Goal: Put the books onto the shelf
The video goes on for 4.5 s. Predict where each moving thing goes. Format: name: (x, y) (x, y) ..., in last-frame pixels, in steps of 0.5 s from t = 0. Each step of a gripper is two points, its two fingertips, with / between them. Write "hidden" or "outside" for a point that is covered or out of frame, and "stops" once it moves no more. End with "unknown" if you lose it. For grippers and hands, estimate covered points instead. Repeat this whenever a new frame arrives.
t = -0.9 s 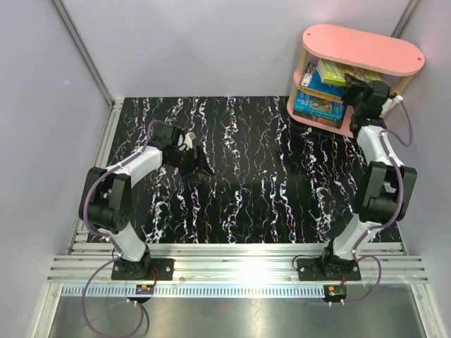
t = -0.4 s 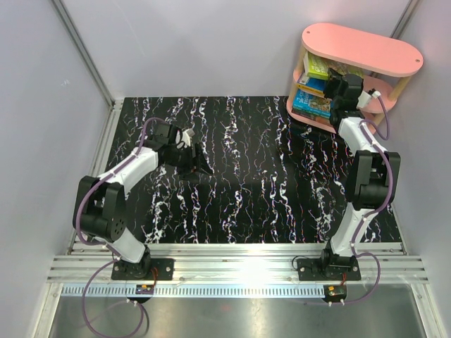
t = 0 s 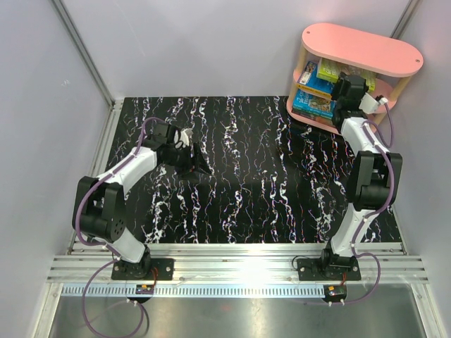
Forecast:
lime green book: (347, 69) (338, 61) (333, 65) (330, 71) (328, 74) stops
robot's right gripper: (342, 75)/(339, 80) (330, 62)/(328, 67) (325, 69)/(323, 74) (319, 70)/(316, 80) (300, 66)/(296, 82) (306, 71)/(302, 89) (330, 89)/(330, 89) (334, 101)/(334, 101) (338, 111)/(338, 111) (339, 106)/(339, 106)

